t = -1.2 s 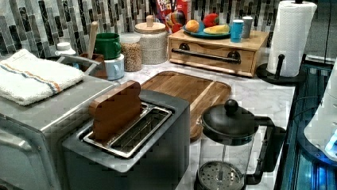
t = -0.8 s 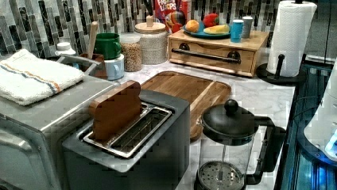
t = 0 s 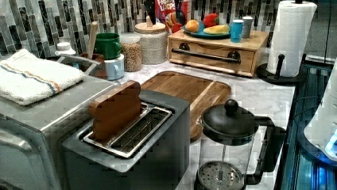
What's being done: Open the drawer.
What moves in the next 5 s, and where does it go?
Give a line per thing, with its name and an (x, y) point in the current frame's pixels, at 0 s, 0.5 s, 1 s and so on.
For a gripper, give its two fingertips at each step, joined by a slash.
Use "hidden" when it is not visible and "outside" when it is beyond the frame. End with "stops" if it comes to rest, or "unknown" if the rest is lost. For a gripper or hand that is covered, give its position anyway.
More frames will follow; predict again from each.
wooden drawer with black handle: (216, 50) (216, 50) (216, 50) (216, 50) (216, 50) (216, 50) (216, 50) (216, 50) (216, 50) (215, 51) (211, 56)
black robot gripper: (154, 25)/(179, 22) (175, 37)/(191, 30) (189, 35)/(203, 28) (188, 34)/(202, 27) (185, 44)/(199, 36) (185, 55)/(198, 46) (189, 64)/(202, 53) (190, 67)/(203, 56) (189, 66)/(203, 56) (186, 67)/(201, 57) (174, 74)/(191, 64)

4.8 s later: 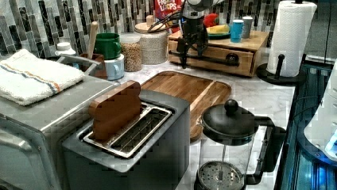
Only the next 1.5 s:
wooden drawer with black handle: (214, 52) (207, 61) (204, 65) (203, 67)
black robot gripper: (184, 69)/(200, 58) (163, 80)/(182, 70) (159, 87)/(177, 76) (157, 90)/(175, 78)

